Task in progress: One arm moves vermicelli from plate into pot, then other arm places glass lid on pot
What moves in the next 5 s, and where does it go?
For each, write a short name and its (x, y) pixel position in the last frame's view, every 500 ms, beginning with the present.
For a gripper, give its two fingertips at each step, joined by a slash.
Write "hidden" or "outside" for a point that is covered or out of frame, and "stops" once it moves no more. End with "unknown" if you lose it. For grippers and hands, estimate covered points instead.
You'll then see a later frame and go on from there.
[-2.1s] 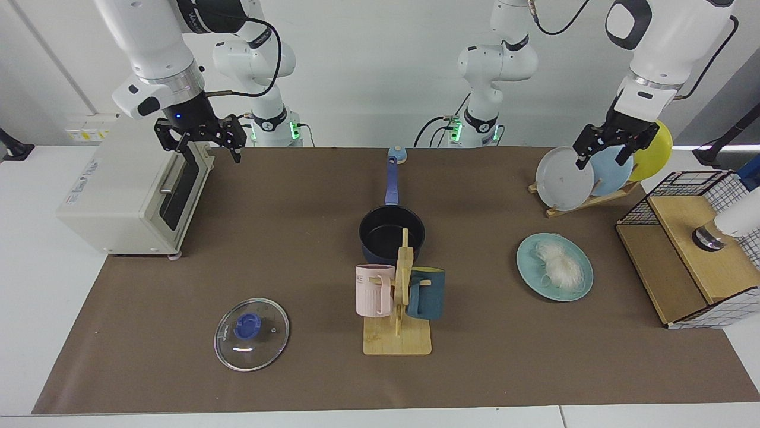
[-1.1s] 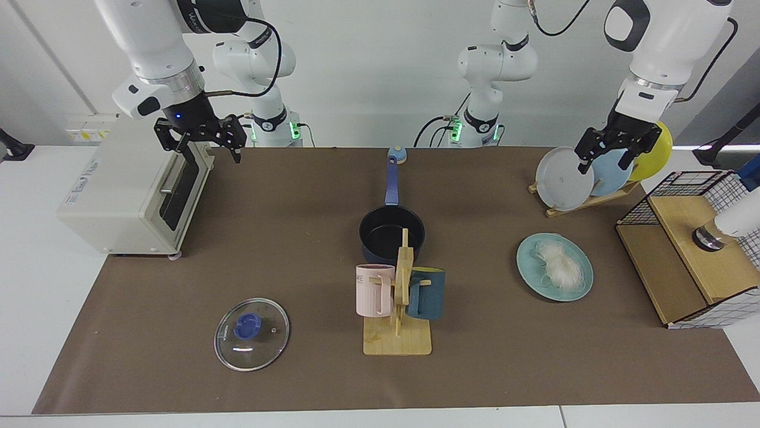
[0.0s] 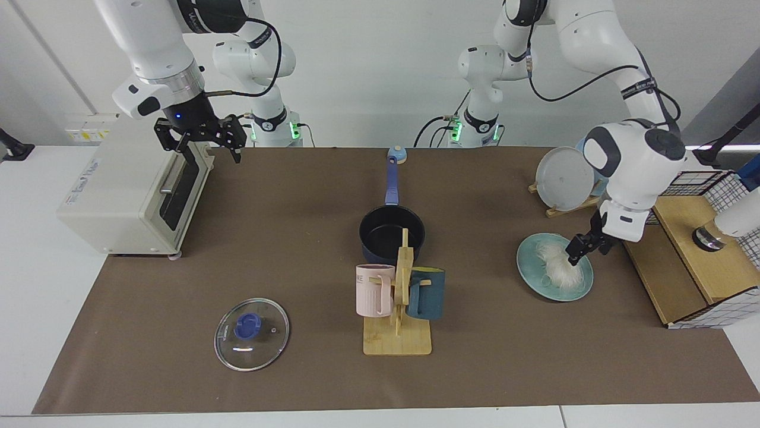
white vermicelli bundle: (559, 265) (560, 265) (560, 265) (562, 266) (577, 245) (503, 216) (424, 215) (392, 228) (387, 234) stops
robot's left gripper: (573, 263)/(601, 253) (555, 277)/(584, 268) (548, 273)/(576, 266) (555, 275)/(569, 271) (572, 252)/(586, 249) (483, 220)/(498, 217) (412, 215)/(426, 214) (382, 226)/(395, 225) (380, 230)/(393, 229) (395, 240)/(407, 240) (387, 246)/(411, 242)
robot's right gripper: (195, 163)/(238, 161) (195, 163)/(238, 161) (195, 163)/(238, 161) (195, 163)/(238, 161) (195, 163)/(238, 161) (199, 158)/(241, 156) (186, 160)/(230, 160) (197, 250)/(240, 249) (216, 309)/(255, 310) (226, 323)/(264, 323) (230, 329)/(268, 329)

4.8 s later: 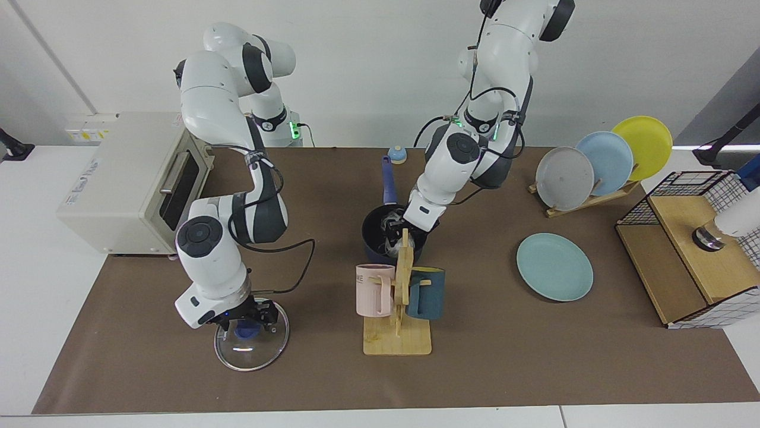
glass lid with blue knob: (252, 334) (252, 334) (252, 334) (262, 304) (307, 235) (360, 219) (390, 229) stops
robot's left gripper: (393, 245)/(408, 243) (403, 246)/(432, 240) (503, 210)/(536, 201) (586, 173)/(623, 167) (569, 174)/(607, 170) (551, 174)/(591, 173) (550, 174)/(590, 172) (557, 173)/(596, 171) stops
robot's right gripper: (229, 328)/(267, 328) (232, 331)/(263, 331) (236, 332)/(261, 331) (243, 295)/(269, 295) (283, 219)/(309, 219) (350, 205)/(374, 208) (386, 224)/(408, 226) stops

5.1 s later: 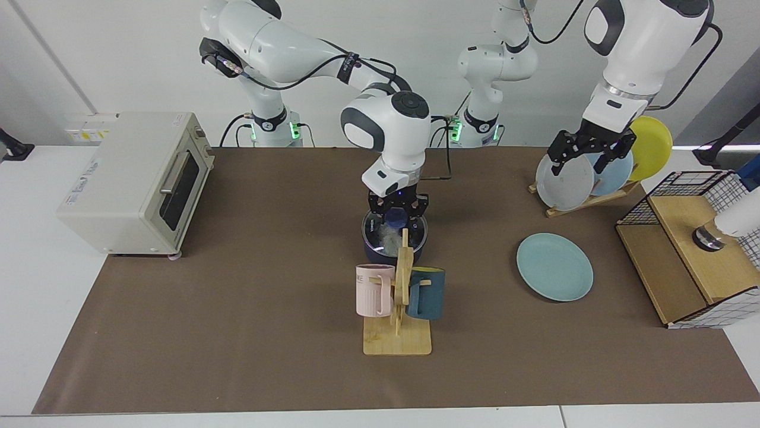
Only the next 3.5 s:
robot's right gripper: (384, 222)/(406, 224) (385, 223)/(406, 224) (378, 221)/(412, 224) (370, 203)/(405, 208) (311, 159)/(353, 164) (236, 159)/(278, 164) (228, 162)/(269, 168) (225, 165)/(267, 166)

